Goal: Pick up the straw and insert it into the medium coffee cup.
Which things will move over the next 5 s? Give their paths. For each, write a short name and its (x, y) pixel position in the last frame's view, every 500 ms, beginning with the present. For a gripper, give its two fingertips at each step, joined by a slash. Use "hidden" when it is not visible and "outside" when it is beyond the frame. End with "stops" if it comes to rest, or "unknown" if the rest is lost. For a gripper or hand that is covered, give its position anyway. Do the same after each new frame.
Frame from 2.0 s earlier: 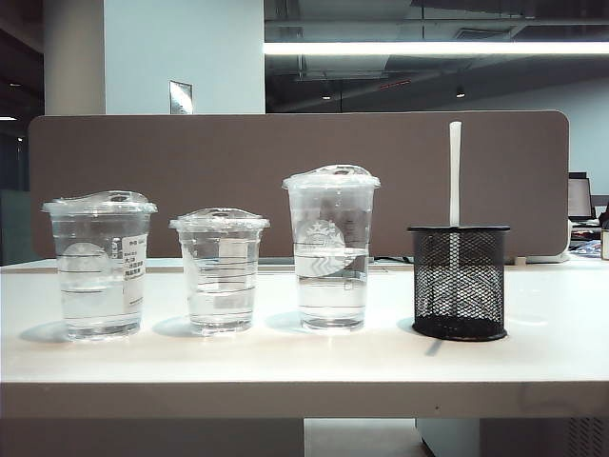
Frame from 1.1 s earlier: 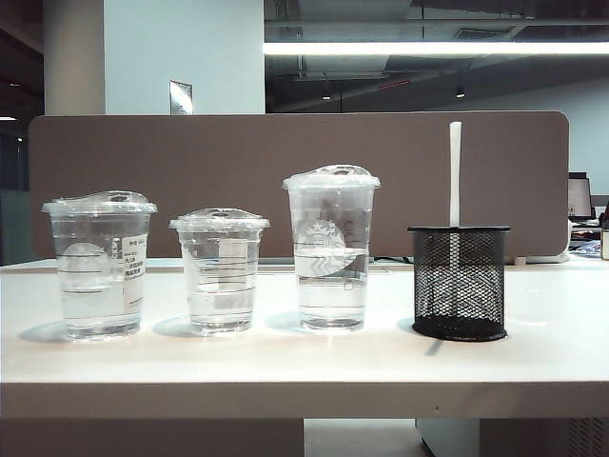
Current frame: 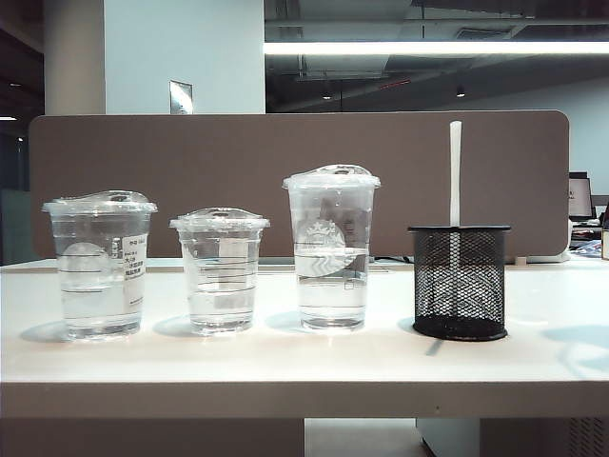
white plastic straw: (454, 226) (454, 226) (454, 226) (454, 226) (453, 225) (448, 214) (444, 120) (388, 9) (210, 8) (126, 49) (126, 96)
black mesh pen holder: (459, 282) (459, 282) (459, 282) (459, 282) (457, 282) (438, 282) (431, 282) stops
robot's right gripper: (603, 51)/(607, 50) (562, 199)/(579, 203) (517, 203)/(548, 210) (451, 184)/(480, 183) (430, 201)/(449, 200) (435, 193)/(441, 192) (439, 140)/(446, 139) outside outside (123, 1)/(132, 4) (125, 37)/(133, 39)

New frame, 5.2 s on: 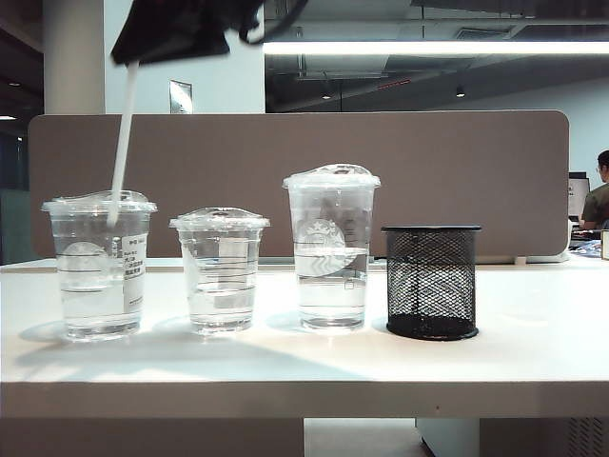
white plastic straw: (127, 110) (116, 218) stops
robot's right gripper: (110, 63)/(134, 68) outside outside outside outside (555, 126)/(558, 127) (570, 162)/(573, 162) outside outside outside outside

